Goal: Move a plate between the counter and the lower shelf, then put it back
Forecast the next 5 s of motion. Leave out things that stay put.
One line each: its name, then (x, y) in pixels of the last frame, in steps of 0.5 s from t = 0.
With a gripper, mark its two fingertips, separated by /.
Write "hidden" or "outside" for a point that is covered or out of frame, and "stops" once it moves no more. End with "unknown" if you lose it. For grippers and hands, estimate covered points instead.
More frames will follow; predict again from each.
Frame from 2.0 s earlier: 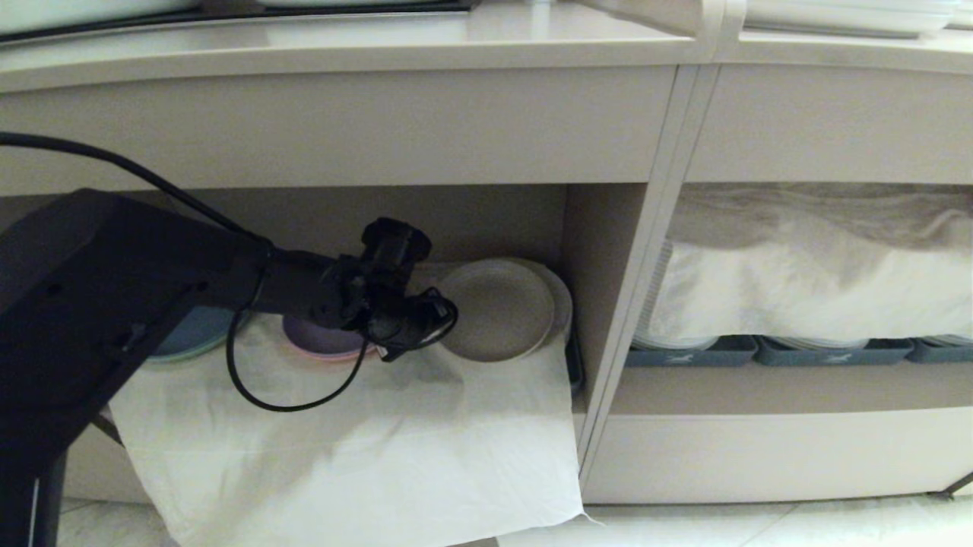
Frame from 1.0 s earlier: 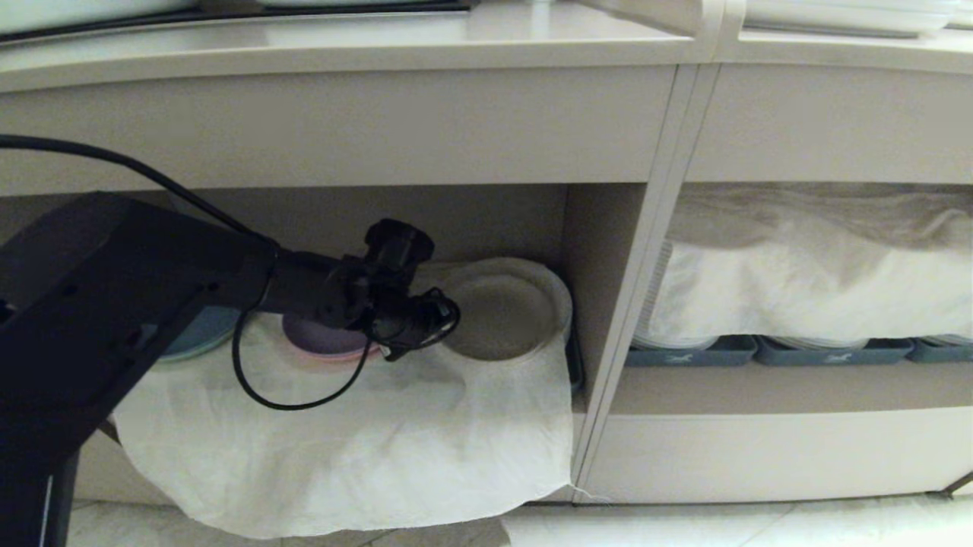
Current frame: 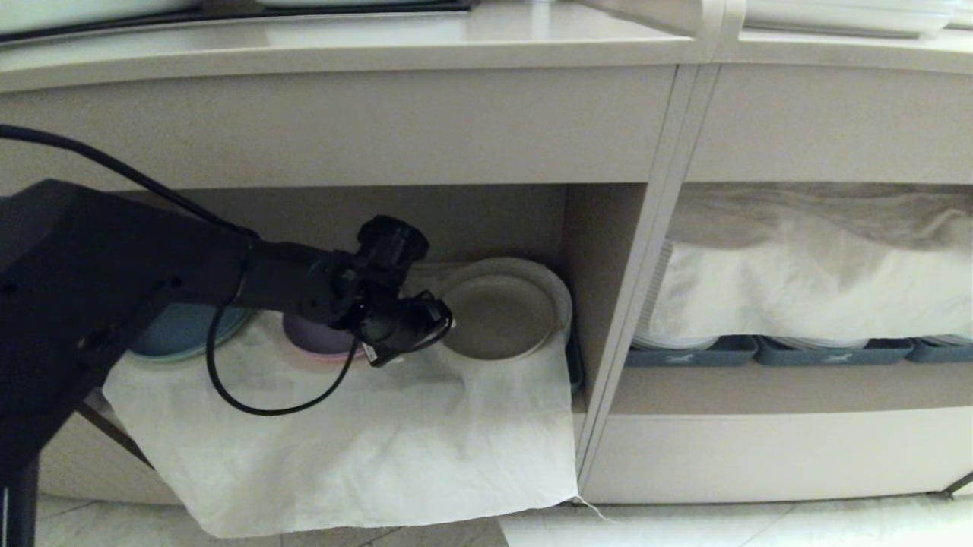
robot's left gripper: (403, 357)/(453, 324) (382, 381)/(440, 344) (361, 431)/(433, 393) (338, 472)/(406, 443) (322, 520)/(325, 519) outside (274, 507)/(276, 508) (187, 516)/(190, 516) outside outside outside

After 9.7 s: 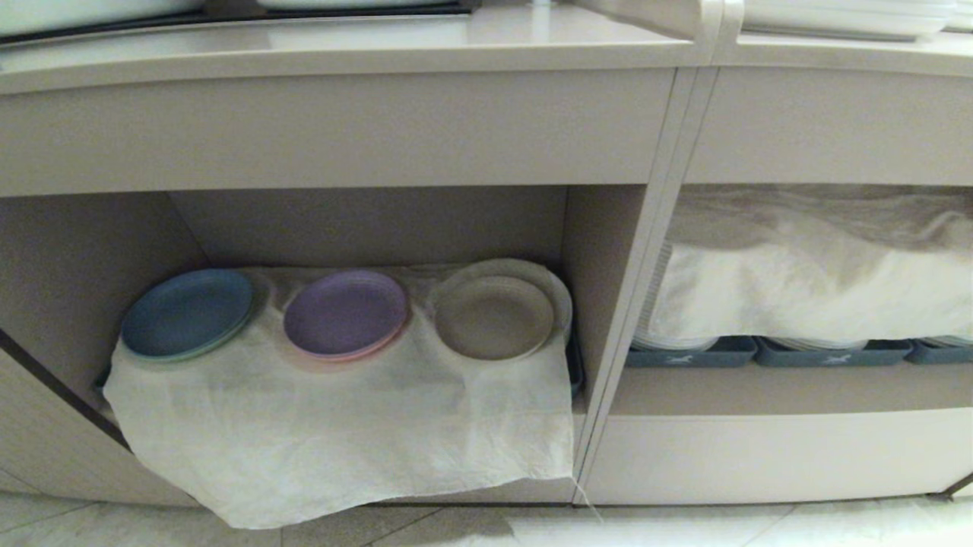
robot's left gripper: outside outside outside outside (129, 495)/(132, 498) (243, 461)/(244, 463) (332, 402)/(334, 404) (398, 370)/(400, 371) (416, 363)/(418, 364) (429, 363)/(431, 364) (432, 362)/(434, 362)

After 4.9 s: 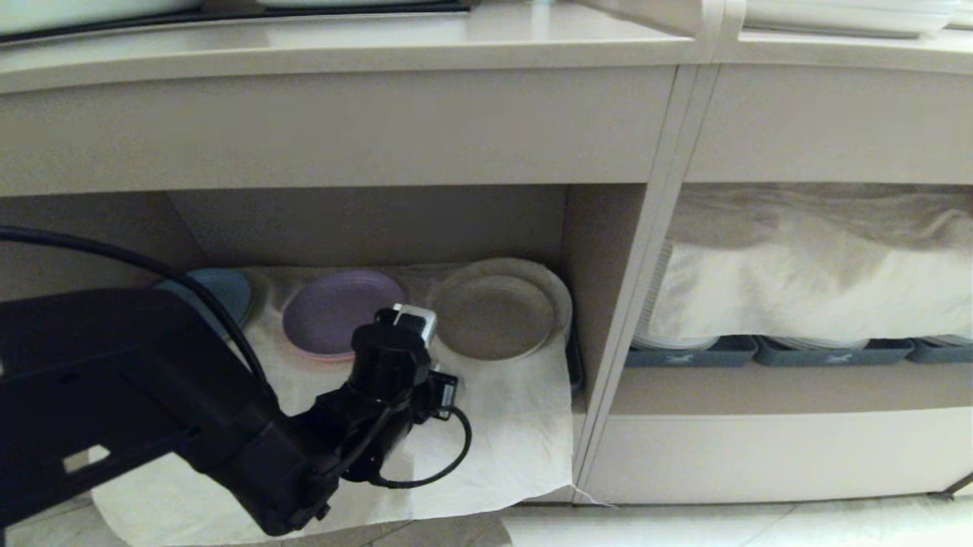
robot's left gripper: (434, 364)/(435, 364) (435, 350)/(437, 350) (435, 356)/(437, 356) (447, 352)/(449, 352) (453, 348)/(455, 348) (459, 341)/(460, 340) (450, 338)/(471, 326) (439, 350)/(482, 324) (434, 360)/(485, 330) (433, 363)/(486, 332) (431, 368)/(485, 336)

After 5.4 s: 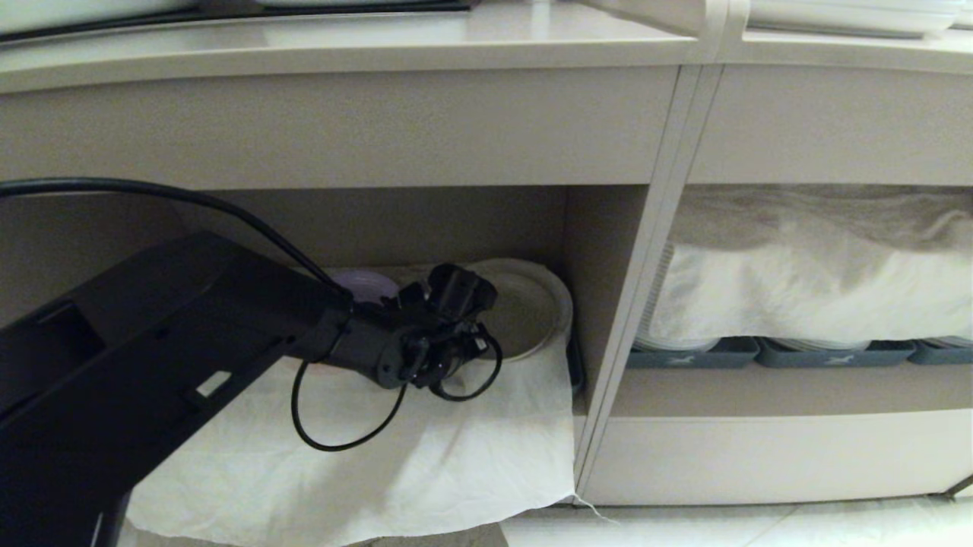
cream plate: (496, 316) (502, 319) (514, 324) (512, 327) (501, 339) (497, 347) (493, 351) (490, 352) (486, 354) (471, 372) (455, 392)
robot's left gripper: (432, 365)/(483, 336) (455, 347)/(462, 343) (460, 340)/(461, 339) (455, 347)/(457, 346) (443, 365)/(444, 364) (440, 373)/(441, 372) (437, 369)/(438, 368) (430, 372)/(431, 371) (424, 369)/(426, 368) (407, 388)/(409, 387) (385, 408)/(386, 407)

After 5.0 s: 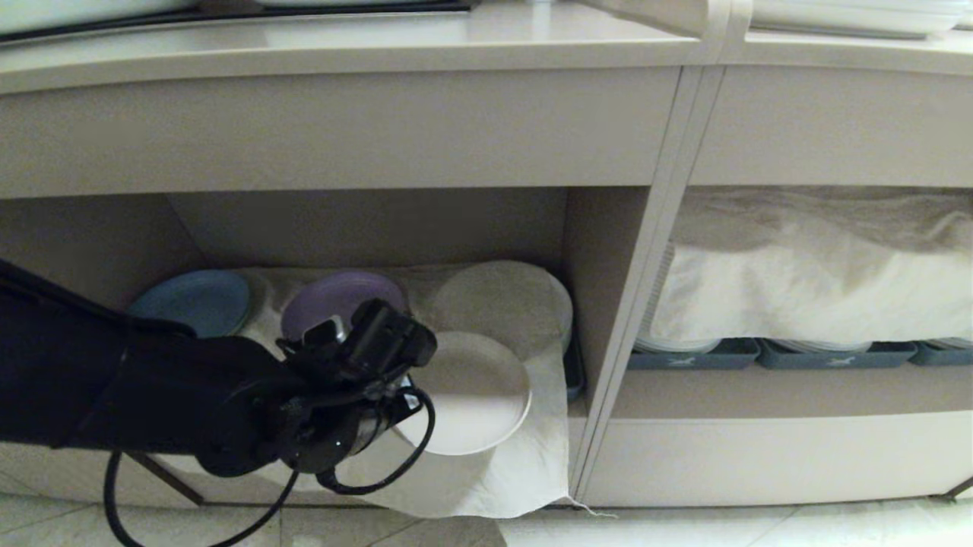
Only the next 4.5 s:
cream plate: (455, 392) (432, 407) (409, 422) (385, 425) (359, 429) (331, 442) (321, 459) (319, 469) (314, 500) (303, 527)
robot's left gripper: (385, 408)/(386, 407) (360, 424)/(362, 423) (325, 441)/(327, 440) (296, 447)/(298, 445) (271, 451)/(274, 449) (234, 456)/(236, 455) (226, 471)/(228, 469) (226, 466)/(229, 466) (221, 491)/(223, 491) (201, 525)/(203, 525)

